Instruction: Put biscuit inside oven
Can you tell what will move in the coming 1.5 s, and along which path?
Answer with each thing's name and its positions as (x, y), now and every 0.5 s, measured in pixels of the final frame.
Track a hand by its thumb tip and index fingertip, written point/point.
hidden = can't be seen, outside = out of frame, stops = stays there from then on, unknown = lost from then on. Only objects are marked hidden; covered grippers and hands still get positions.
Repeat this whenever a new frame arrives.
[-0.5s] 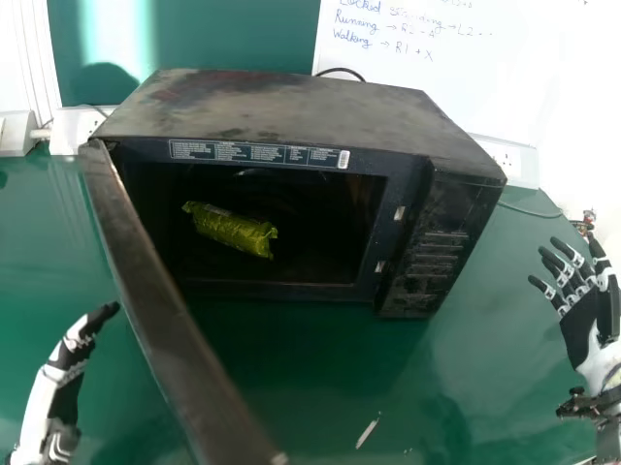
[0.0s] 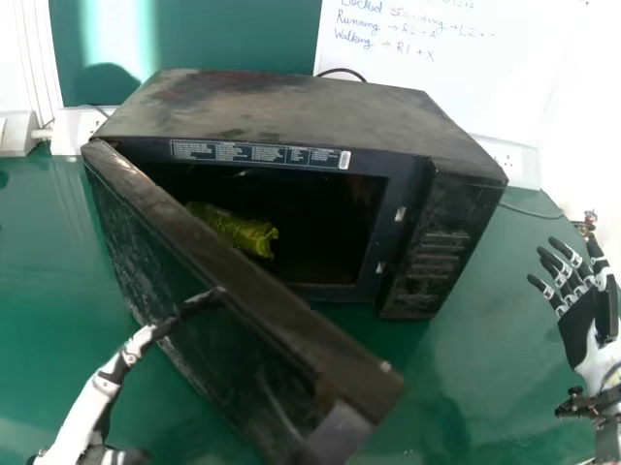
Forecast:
black microwave oven door: (231, 310) (251, 293) (257, 284) (260, 279)
left robot hand: (147, 457)/(220, 294) (191, 459)/(213, 321) (212, 443)/(231, 313) (224, 433)/(242, 308)

